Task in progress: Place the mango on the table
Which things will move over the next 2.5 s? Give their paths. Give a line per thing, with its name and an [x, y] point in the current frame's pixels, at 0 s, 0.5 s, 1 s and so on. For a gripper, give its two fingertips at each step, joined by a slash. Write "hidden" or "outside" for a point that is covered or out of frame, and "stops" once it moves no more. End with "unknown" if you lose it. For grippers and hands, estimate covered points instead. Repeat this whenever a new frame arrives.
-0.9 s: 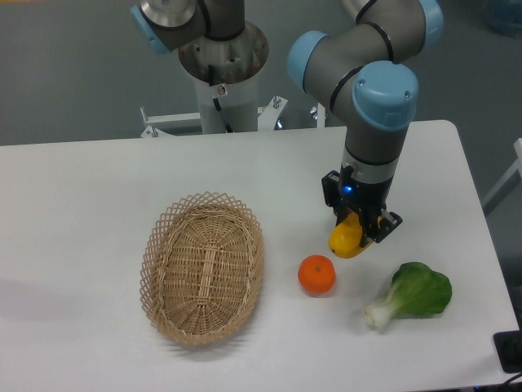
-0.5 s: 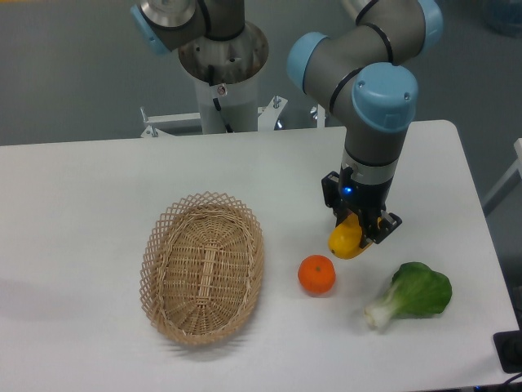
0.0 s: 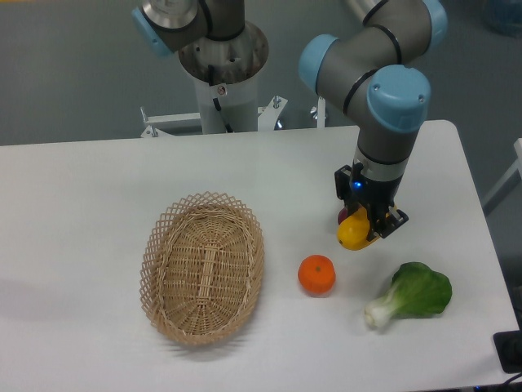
yellow mango: [361, 225] [382, 243] [374, 247] [367, 248] [366, 255] [366, 255]
gripper: [370, 233]/[355, 220] [390, 253]/[376, 239] [379, 257]/[366, 244] [378, 258]/[356, 235] [399, 264]/[365, 234] [423, 261]/[384, 228]

